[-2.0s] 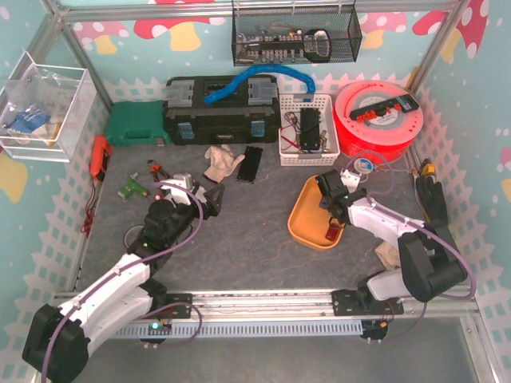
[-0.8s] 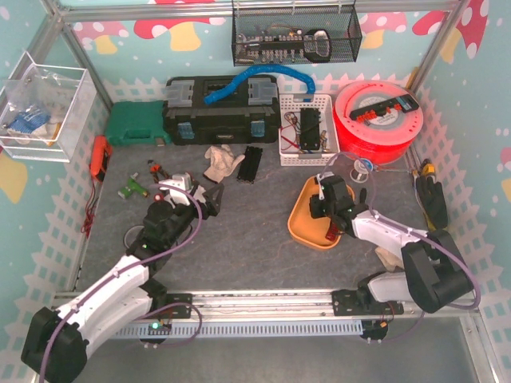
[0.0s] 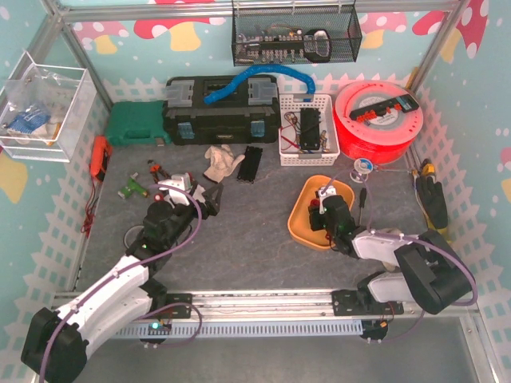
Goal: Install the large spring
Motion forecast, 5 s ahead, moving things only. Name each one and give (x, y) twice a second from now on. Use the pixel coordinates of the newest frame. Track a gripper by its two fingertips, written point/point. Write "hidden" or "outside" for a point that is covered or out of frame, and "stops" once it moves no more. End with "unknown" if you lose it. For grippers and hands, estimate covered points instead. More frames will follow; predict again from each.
large red spring: (315, 203) (315, 200) (304, 182) (279, 185) (254, 193) (248, 195) (249, 194) (248, 195) (249, 193) (251, 191) (242, 185)
robot's left gripper: (197, 182)/(221, 185) (196, 182)/(220, 184) (202, 184)/(224, 189) (237, 190)/(252, 208) (243, 191)/(258, 211) (248, 190)/(257, 202) (250, 192)/(256, 200) (249, 192)/(256, 200) (248, 191)/(255, 198) (248, 189)/(255, 196) (242, 184)/(250, 189)
robot's right gripper: (309, 208)/(320, 206) (309, 204)/(317, 202) (302, 179)/(310, 176) (260, 194)/(265, 187) (250, 194)/(255, 186) (245, 196)/(250, 189) (246, 196)/(252, 188) (246, 191)/(256, 181) (244, 190)/(249, 185) (243, 189)/(248, 184) (244, 184)/(262, 171)

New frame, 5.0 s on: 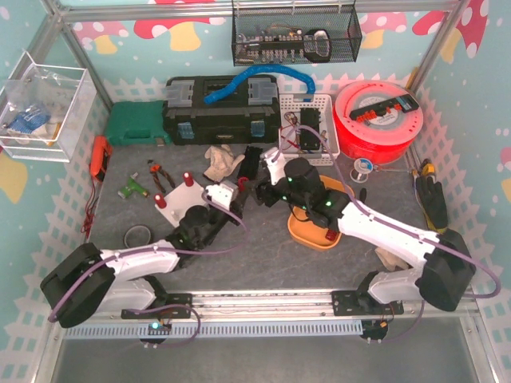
large red spring: (242, 184) (205, 176) (184, 173) (191, 179) (196, 180) (198, 180) (201, 180) (202, 180) (196, 183) (196, 183) (199, 186)
robot's left gripper: (242, 184)/(250, 189) (204, 179)/(212, 178) (184, 176)/(192, 174) (194, 183)/(201, 182) (195, 181)/(202, 179) (197, 182)/(204, 181) (202, 184)/(210, 183) (199, 182)/(207, 180) (195, 183)/(202, 181) (194, 184)/(202, 181) (200, 187)/(207, 185)
robot's right gripper: (245, 183)/(263, 170) (285, 174)/(316, 163) (290, 185)/(321, 174) (292, 183)/(323, 172) (294, 183)/(325, 172) stops

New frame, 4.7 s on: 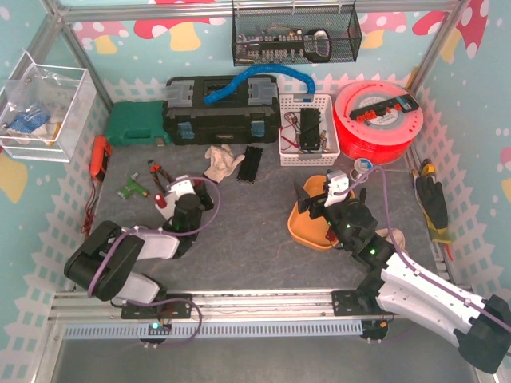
large red spring: (197, 184) (201, 188) (204, 191) (208, 194) (208, 195) hidden (209, 199) hidden hidden hidden hidden
large red spring: (332, 232) (332, 232) (332, 232) (332, 232) (332, 232) (332, 232) (332, 232) (332, 232) (331, 232) (325, 231) (318, 228)
robot's left gripper: (196, 185)/(204, 183) (203, 189)/(211, 186) (203, 191)/(212, 188) (203, 194)/(214, 191) (201, 196)/(215, 192) (191, 170)/(215, 162) (208, 170)/(235, 172) (203, 177)/(230, 179) (201, 176)/(228, 179) stops
robot's right gripper: (296, 183)/(327, 172) (296, 183)/(327, 172) (297, 183)/(327, 172) (297, 183)/(328, 172) (297, 183)/(328, 172) (299, 182)/(329, 177) (312, 204)/(336, 212) (319, 218)/(338, 226) (317, 221)/(334, 228) (313, 223)/(329, 228) (310, 226)/(324, 231)

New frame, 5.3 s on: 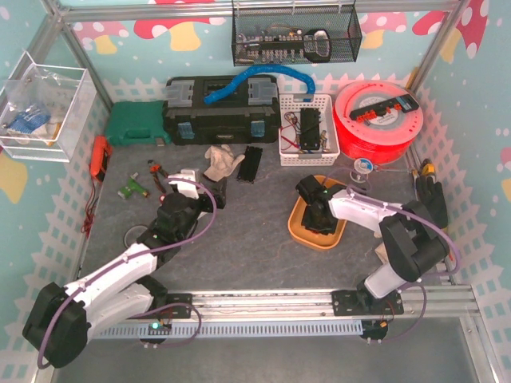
large red spring: (317, 227) (311, 194) (286, 191) (272, 195) (267, 195) (265, 195) (253, 192) hidden hidden hidden hidden
robot's left gripper: (197, 177)/(225, 179) (200, 179)/(226, 180) (228, 175)/(240, 177) (255, 182)/(268, 187) (263, 186)/(274, 190) (263, 189)/(270, 192) (231, 181)/(239, 181) (180, 189)/(188, 185) (172, 205)/(180, 200) (169, 203)/(176, 198) (167, 207)/(175, 202)
robot's right gripper: (312, 227)/(320, 229) (312, 195)/(320, 195) (278, 201)/(284, 194) (265, 199)/(271, 191) (262, 197)/(267, 189) (259, 199)/(268, 188) (266, 208)/(288, 183) (277, 208)/(301, 186) stops

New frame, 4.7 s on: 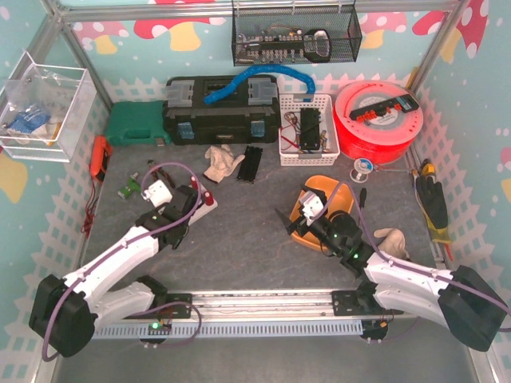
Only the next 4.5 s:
robot's left gripper: (167, 205)/(175, 200) (168, 209)/(175, 204) (167, 211)/(177, 203) (166, 205)/(179, 194) (171, 177)/(202, 174) (146, 176)/(178, 174) (154, 174)/(183, 175) (158, 173)/(187, 175) (158, 169)/(187, 170) (159, 169)/(187, 170)
robot's right gripper: (276, 209)/(300, 187) (276, 209)/(300, 187) (276, 209)/(300, 187) (277, 205)/(302, 184) (304, 163)/(336, 153) (347, 169)/(380, 167) (353, 172)/(384, 171) (344, 176)/(373, 173) (343, 175)/(373, 172) (351, 174)/(381, 174)

